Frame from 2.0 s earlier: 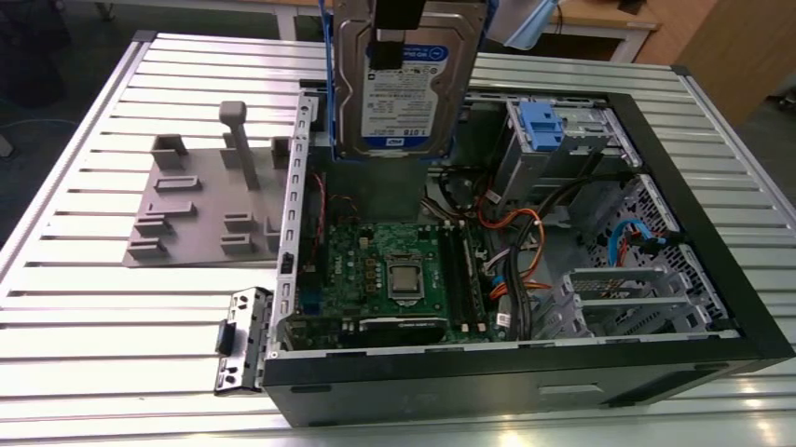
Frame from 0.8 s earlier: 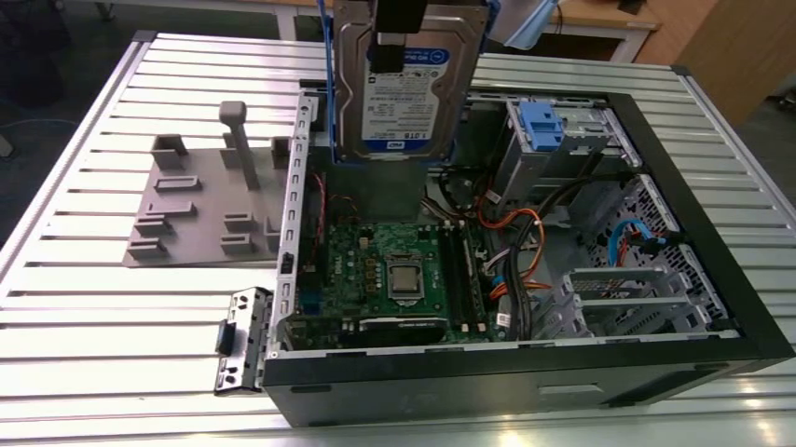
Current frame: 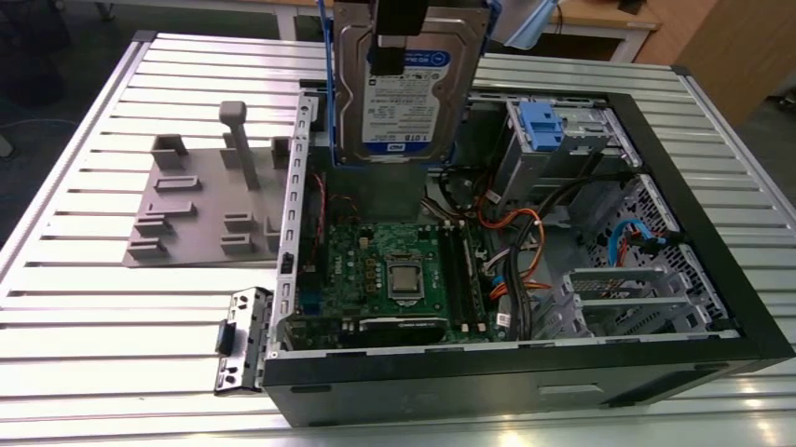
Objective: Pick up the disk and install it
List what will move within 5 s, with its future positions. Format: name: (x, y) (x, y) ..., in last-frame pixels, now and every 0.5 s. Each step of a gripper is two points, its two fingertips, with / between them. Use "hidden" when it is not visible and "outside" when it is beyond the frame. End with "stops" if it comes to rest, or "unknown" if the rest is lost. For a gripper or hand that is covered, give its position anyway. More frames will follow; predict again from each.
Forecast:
hard disk in blue caddy: (402, 81) (402, 83) (403, 84) (403, 86) (404, 88) (404, 89) (404, 91) stops

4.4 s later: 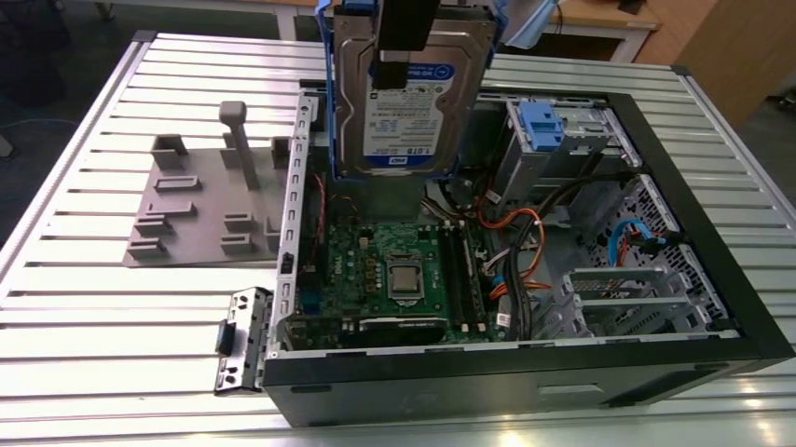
hard disk in blue caddy: (405, 96) (406, 97) (406, 98) (406, 100) (407, 101) (407, 103) (408, 105) (408, 107) (409, 109) stops
gripper: (385, 60)/(388, 83) (385, 61)/(388, 85) (386, 63)/(389, 86) (386, 64)/(389, 88) (386, 65)/(389, 89) (386, 67)/(390, 91) (387, 68)/(390, 92) (387, 71)/(390, 95) (387, 74)/(391, 99) stops

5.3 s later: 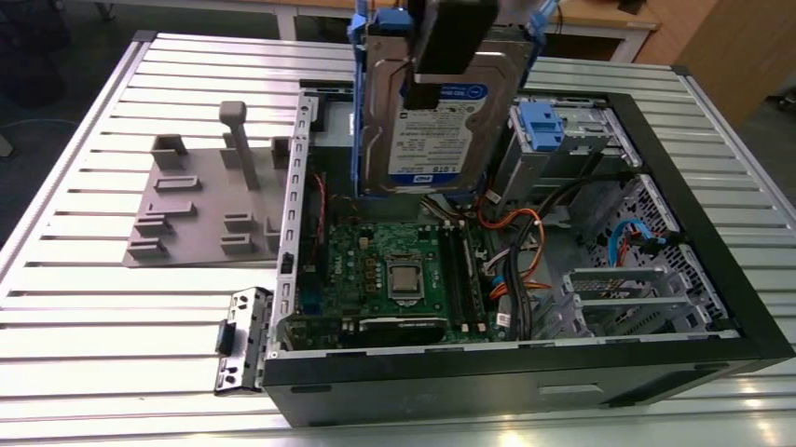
hard disk in blue caddy: (437, 115) (461, 119) (479, 127) (493, 139) (507, 151) (522, 161) (538, 169) (553, 176) (568, 179) (583, 180) (599, 181)
gripper: (407, 77)/(411, 103) (438, 80)/(444, 105) (458, 88)/(465, 114) (470, 102)/(478, 129) (484, 115)/(492, 143) (498, 126)/(508, 156) (515, 134)/(526, 164) (529, 141)/(541, 171) (546, 145)/(559, 176) (569, 148)/(583, 178) (595, 149)/(610, 180)

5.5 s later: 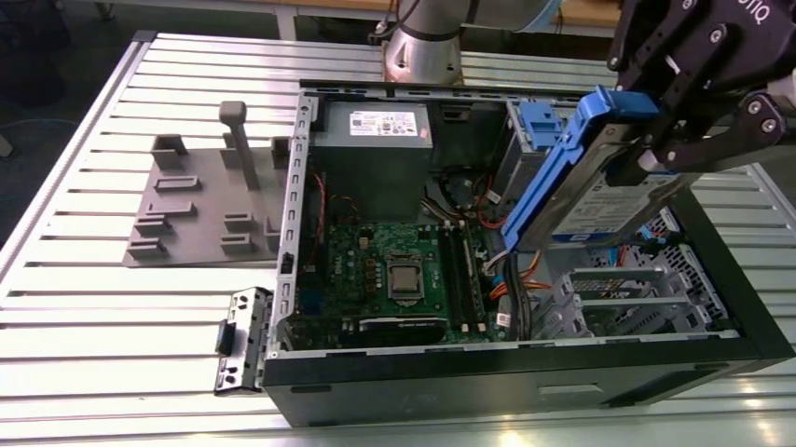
hard disk in blue caddy: (614, 181) (621, 190) (627, 199) (631, 202) (653, 208) (683, 215) (691, 223) (697, 227) stops
gripper: (605, 146)/(619, 177) (613, 151)/(628, 183) (619, 163)/(635, 197) (621, 169)/(634, 202) (646, 173)/(661, 206) (678, 180)/(694, 213) (690, 189)/(705, 221) (696, 195)/(712, 228) stops

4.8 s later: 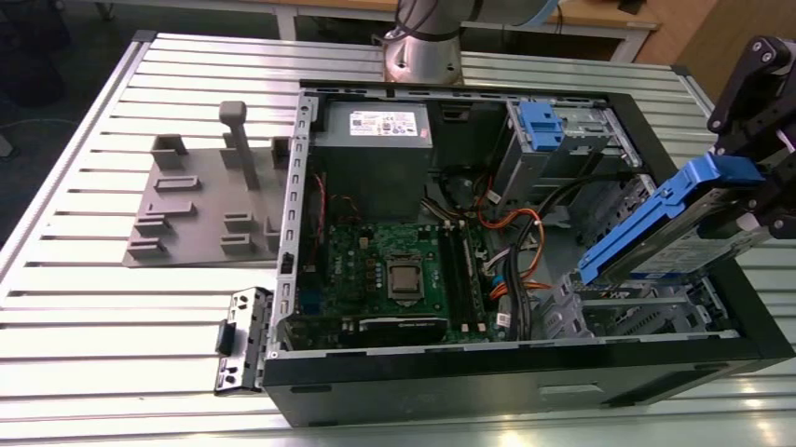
hard disk in blue caddy: (698, 228) (696, 233) (693, 236) (691, 239) (685, 243) (678, 248) (673, 252) (669, 256) (664, 260) (662, 261) (640, 275)
gripper: (696, 196)/(712, 229) (695, 199)/(711, 231) (693, 203)/(709, 235) (691, 206)/(706, 238) (685, 212)/(700, 243) (677, 219)/(692, 250) (670, 225)/(684, 256) (663, 232)/(676, 262) (657, 238)/(669, 268) stops

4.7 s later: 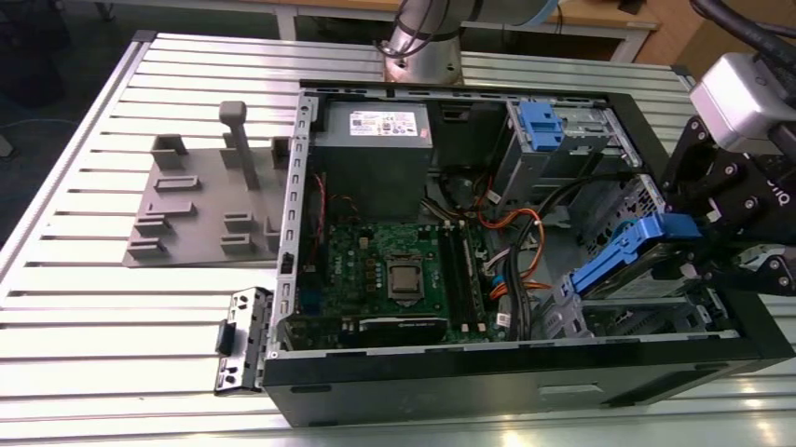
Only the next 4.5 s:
hard disk in blue caddy: (660, 262) (626, 283) (606, 296) stops
gripper: (653, 242)/(665, 272) (653, 242)/(665, 273) (652, 239)/(667, 276) (653, 243)/(665, 272) (658, 256)/(659, 258) (658, 257)/(658, 257) (659, 257)/(659, 258) (667, 260)/(667, 260) (672, 265)/(672, 265) (683, 265)/(683, 266)

